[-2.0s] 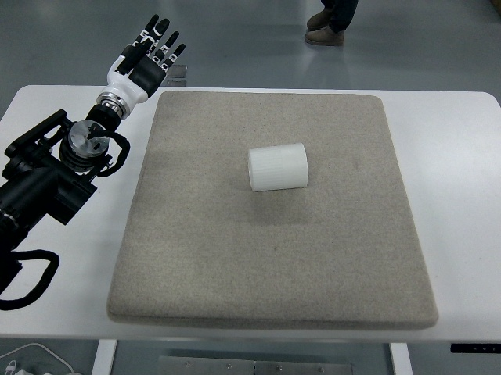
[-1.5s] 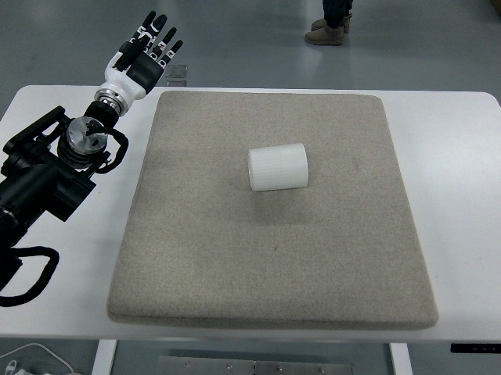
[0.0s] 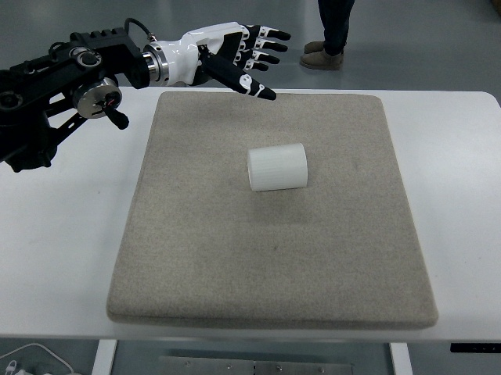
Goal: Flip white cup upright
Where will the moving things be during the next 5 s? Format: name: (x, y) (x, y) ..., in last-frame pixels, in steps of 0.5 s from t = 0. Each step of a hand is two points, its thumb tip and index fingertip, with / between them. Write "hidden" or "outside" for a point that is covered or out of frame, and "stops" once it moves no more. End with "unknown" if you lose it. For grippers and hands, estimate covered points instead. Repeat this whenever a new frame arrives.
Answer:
white cup: (278, 167) (278, 167) (278, 167) (278, 167) (278, 167) (278, 167) (278, 168) (278, 170) (285, 146) (273, 87) (247, 46)
black and white robot hand: (275, 97)/(290, 37) (290, 141)/(308, 83) (295, 163)/(315, 107) (287, 171)/(308, 118) (285, 177)/(306, 125) (286, 185)/(307, 135) (286, 188)/(306, 141) (288, 189)/(309, 148) (297, 164)/(315, 121) (283, 92)/(294, 51) (250, 42)/(251, 10)

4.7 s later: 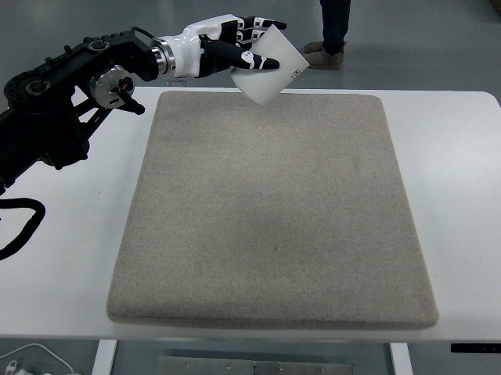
white cup: (268, 66) (235, 35) (202, 41) (215, 83) (217, 117) (224, 133) (231, 139) (234, 140) (219, 149) stops
black and white robot hand: (278, 65)/(286, 26) (233, 28)/(230, 1) (197, 41)/(187, 0) (212, 88)/(213, 38) (216, 124)/(221, 76) (224, 138)/(228, 93) (231, 144)/(235, 100) (233, 145)/(236, 98) (225, 135)/(225, 81) (204, 97)/(199, 41) (182, 51)/(167, 1)

